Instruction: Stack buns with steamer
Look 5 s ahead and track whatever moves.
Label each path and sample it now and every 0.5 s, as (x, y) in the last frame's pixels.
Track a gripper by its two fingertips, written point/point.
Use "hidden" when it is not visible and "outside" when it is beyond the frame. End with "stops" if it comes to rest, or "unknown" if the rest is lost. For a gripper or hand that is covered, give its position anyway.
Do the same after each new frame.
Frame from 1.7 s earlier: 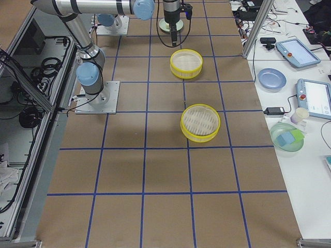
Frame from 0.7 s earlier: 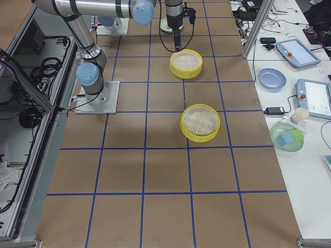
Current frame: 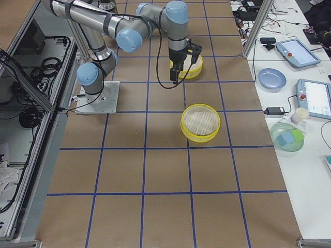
yellow steamer tray: (200, 123) (200, 123) (200, 123) (200, 123) (200, 123) (200, 121) (199, 119) (198, 116) (198, 113) (197, 110) (197, 108)
white bun: hidden hidden (170, 24) (170, 24) (170, 24) (173, 23) (177, 22) (181, 21) (182, 30) (184, 39) (185, 48)
robot's left gripper: (177, 0)/(178, 7) (174, 10)/(176, 16) (172, 17)/(175, 24) (170, 21)/(173, 27) (168, 20)/(171, 27) (167, 22)/(170, 27) (171, 23)/(172, 24) (181, 21)/(181, 22) (188, 29)/(188, 29) (186, 42)/(187, 43) (184, 48)/(185, 49)
robot's right gripper: (181, 72)/(176, 85) (194, 110)/(191, 124) (203, 127)/(201, 141) (201, 130)/(201, 143) (199, 131)/(200, 144) (200, 137)/(200, 139) (201, 136)/(202, 137) (201, 130)/(201, 131) (199, 124)/(199, 125) stops

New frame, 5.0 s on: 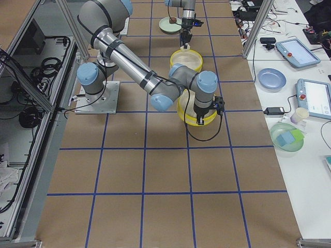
yellow steamer tray: (197, 107) (198, 98) (199, 89) (196, 73) (193, 56) (191, 53) (190, 54) (189, 55) stops
robot's left gripper: (184, 48)/(185, 49) (182, 46)/(188, 48) (182, 46)/(188, 47) (187, 37)/(192, 39) (186, 15)/(189, 21) (178, 8)/(180, 15) (172, 13)/(173, 19) (171, 16)/(172, 22) (171, 19)/(172, 22) (176, 19)/(176, 20) (183, 18)/(184, 18)
robot's right gripper: (198, 121)/(199, 123) (199, 107)/(199, 109) (198, 101)/(198, 102) (196, 88)/(196, 89) (190, 66)/(190, 67) (187, 64)/(187, 65) (185, 63)/(185, 64) (185, 64)/(185, 65) stops

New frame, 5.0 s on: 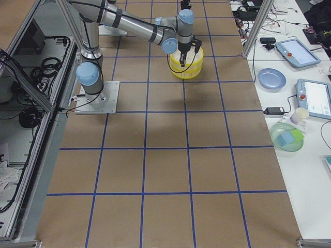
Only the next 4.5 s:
robot's left gripper: (183, 18)/(184, 18) (187, 23)/(188, 23) (186, 32)/(187, 32) (185, 40)/(188, 40) (184, 40)/(192, 38) (187, 36)/(194, 35) (190, 19)/(195, 21) outside/(188, 4) outside outside
robot's right gripper: (184, 65)/(183, 66) (190, 59)/(187, 68) (191, 46)/(188, 56) (179, 26)/(175, 37) (178, 26)/(176, 36) (181, 30)/(179, 40) (184, 31)/(183, 42) stops

